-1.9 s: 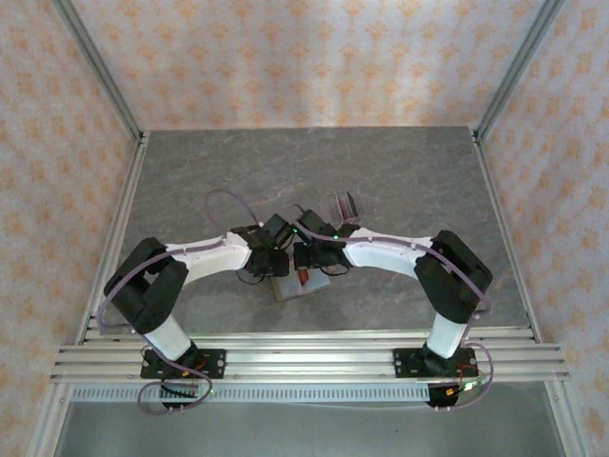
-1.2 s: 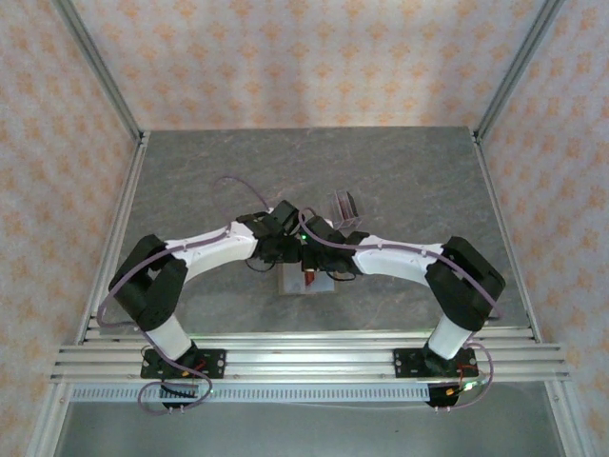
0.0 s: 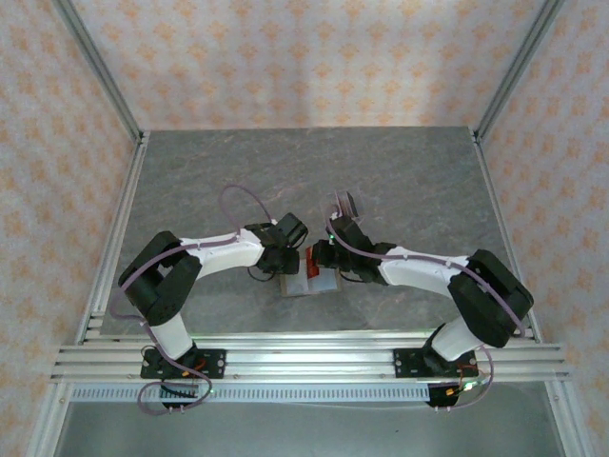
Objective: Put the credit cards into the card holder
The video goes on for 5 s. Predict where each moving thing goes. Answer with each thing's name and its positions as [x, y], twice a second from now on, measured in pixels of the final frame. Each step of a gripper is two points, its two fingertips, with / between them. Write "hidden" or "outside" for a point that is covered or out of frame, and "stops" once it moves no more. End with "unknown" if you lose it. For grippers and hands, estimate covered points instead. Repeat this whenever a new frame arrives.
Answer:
red credit card: [312, 263] [311, 262] [310, 261] [309, 263] [309, 265] [308, 268] [307, 269] [308, 272] stops
robot's right gripper: [314, 252]/[314, 252] [313, 250]/[313, 250] [313, 252]/[313, 252] [313, 255]/[313, 255] [309, 256]/[309, 256] [311, 261]/[311, 261] [311, 263]/[311, 263] [312, 267]/[312, 267] [312, 269]/[312, 269] stops

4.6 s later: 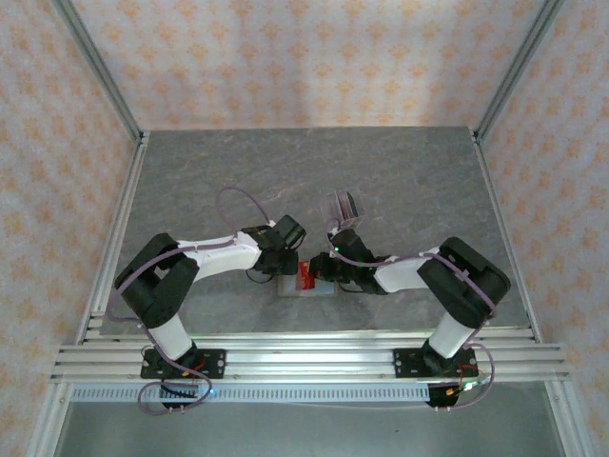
beige card holder with clear sleeves: [307, 279] [307, 279] [306, 280] [305, 280] [305, 280] [304, 280] [309, 283] [318, 284] [326, 284] [330, 284] [332, 283]
red credit card: [305, 274] [304, 275] [302, 276] [301, 276] [300, 277] [298, 277] [301, 280] [310, 282] [318, 281] stops
robot's left gripper: [278, 266]/[291, 267] [278, 266]/[291, 267] [279, 267]/[292, 267] [272, 273]/[286, 273] [270, 274]/[274, 274] [272, 278]/[275, 278] [272, 278]/[275, 278] [272, 278]/[275, 278] [284, 277]/[288, 277] [298, 272]/[303, 273] [298, 275]/[303, 275]
robot's right gripper: [309, 269]/[309, 269] [310, 272]/[310, 272] [307, 270]/[307, 270] [305, 270]/[305, 270] [305, 270]/[305, 270] [303, 271]/[303, 271] [297, 270]/[303, 272] [309, 275]/[319, 276] [319, 273]/[330, 274] [329, 274]/[335, 274] [343, 276]/[344, 276]

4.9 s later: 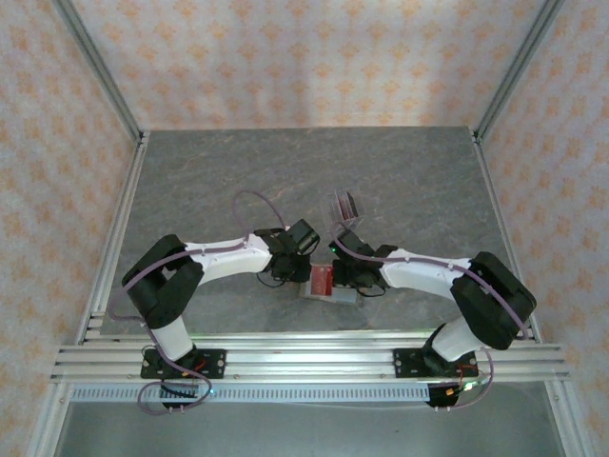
beige card holder with clear sleeves: [331, 284] [336, 283] [336, 283] [336, 283] [336, 283] [328, 280] [307, 272] stops
red credit card: [321, 281] [325, 280] [326, 279] [325, 279] [323, 279] [315, 277] [298, 272] stops
robot's left gripper: [298, 275]/[303, 275] [299, 275]/[303, 275] [306, 273]/[310, 274] [307, 276]/[309, 276] [307, 277]/[309, 277] [304, 276]/[305, 276] [280, 274]/[282, 273] [276, 276]/[278, 275] stops
robot's right gripper: [340, 277]/[342, 277] [344, 271]/[345, 271] [341, 273]/[341, 273] [341, 275]/[341, 275] [335, 276]/[335, 276] [332, 275]/[332, 275] [309, 264]/[310, 264] [311, 251]/[318, 250] [314, 257]/[322, 255] [314, 257]/[318, 256] [314, 256]/[314, 256]

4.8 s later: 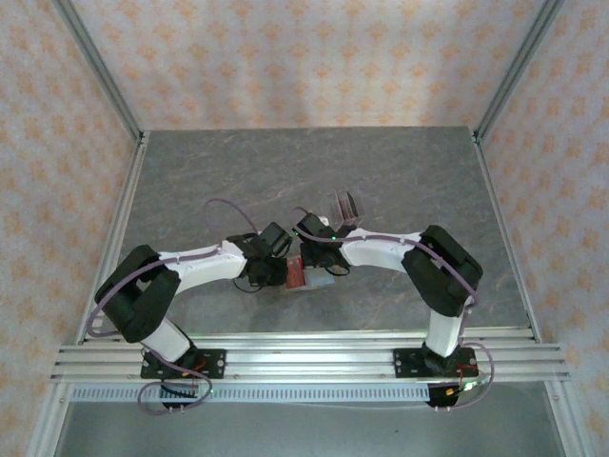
beige card holder with clear sleeves: [306, 272] [311, 272] [315, 275] [320, 281] stops
red credit card: [294, 273] [300, 272] [302, 274] [304, 276] [303, 277] [304, 277] [305, 277] [307, 278] stops
robot's left gripper: [278, 279]/[280, 279] [284, 277]/[286, 277] [287, 276]/[289, 276] [290, 275]/[292, 275] [288, 275]/[290, 275] [285, 275]/[289, 275] [277, 276]/[283, 275] [275, 258]/[294, 257] [280, 262]/[299, 264] stops
robot's right gripper: [314, 256]/[314, 256] [310, 255]/[310, 255] [297, 254]/[303, 255] [300, 263]/[307, 265] [292, 260]/[299, 262] [288, 242]/[299, 245] [323, 260]/[327, 260] [342, 287]/[345, 287] [340, 271]/[343, 271] [357, 203]/[367, 204] [346, 193]/[354, 193]

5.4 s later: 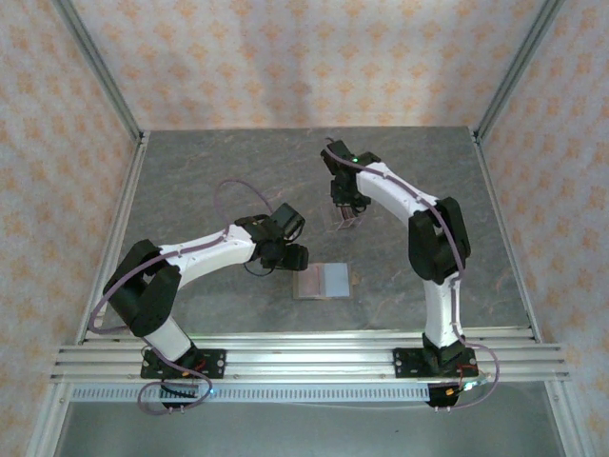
black credit card: [352, 204] [348, 206] [345, 201] [343, 229] [340, 258] [329, 262] [326, 268] stops
robot's left gripper: [283, 262]/[302, 263] [283, 262]/[302, 263] [283, 262]/[302, 263] [285, 264]/[304, 266] [290, 273]/[308, 275] stops
robot's right gripper: [347, 201]/[354, 201] [350, 203]/[352, 202] [355, 195]/[355, 195] [350, 207]/[350, 207] [344, 258]/[344, 258] [333, 262]/[333, 262] [331, 267]/[331, 267] [329, 266]/[329, 266] stops

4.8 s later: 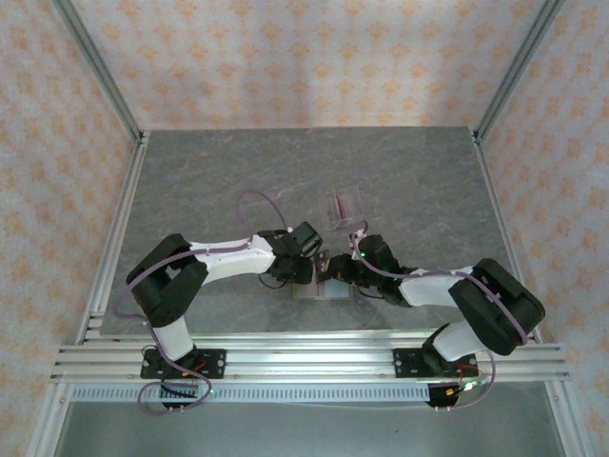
black credit card: [324, 267] [323, 265] [323, 264] [323, 267] [324, 272] [323, 278] [319, 279] [316, 279] stops
robot's left gripper: [293, 275]/[305, 277] [293, 275]/[305, 277] [293, 275]/[305, 277] [293, 276]/[305, 277] [293, 276]/[305, 277] [293, 276]/[305, 277] [293, 276]/[305, 277] [288, 277]/[301, 279] [292, 269]/[294, 269] [291, 278]/[291, 278] [291, 280]/[291, 280]
robot's right gripper: [327, 265]/[327, 265] [327, 265]/[327, 265] [328, 264]/[328, 264] [327, 263]/[327, 263] [328, 273]/[328, 273] [331, 280]/[331, 280] [325, 279]/[325, 279] [317, 278]/[317, 278] [317, 278]/[317, 278] [315, 277]/[319, 278] [323, 279]/[328, 280]

